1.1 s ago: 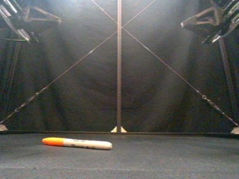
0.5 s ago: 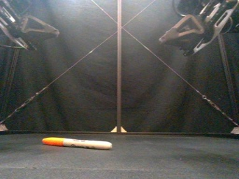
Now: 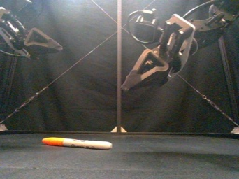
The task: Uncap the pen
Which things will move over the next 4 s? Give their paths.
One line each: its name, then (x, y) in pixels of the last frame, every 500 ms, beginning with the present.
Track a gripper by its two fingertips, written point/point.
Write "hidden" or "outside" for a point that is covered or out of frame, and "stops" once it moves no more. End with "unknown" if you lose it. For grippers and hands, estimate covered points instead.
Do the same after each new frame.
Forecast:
white marker pen with orange cap: (77, 144) (77, 144) (77, 144) (77, 143) (78, 132) (85, 87) (84, 63) stops
robot's left gripper: (54, 48)/(53, 46) (53, 52)/(51, 49) (51, 54)/(49, 52) (51, 55)/(49, 53) (51, 55)/(49, 52) (60, 52)/(54, 39) (63, 58)/(57, 43) (66, 62)/(61, 47) (65, 61)/(62, 50)
robot's right gripper: (130, 74)/(130, 74) (111, 92)/(111, 105) (94, 108)/(99, 116) (90, 122)/(94, 127) (95, 123)/(96, 125) (100, 70)/(100, 73) (96, 56)/(97, 59) (96, 53)/(96, 57) (96, 53)/(97, 57)

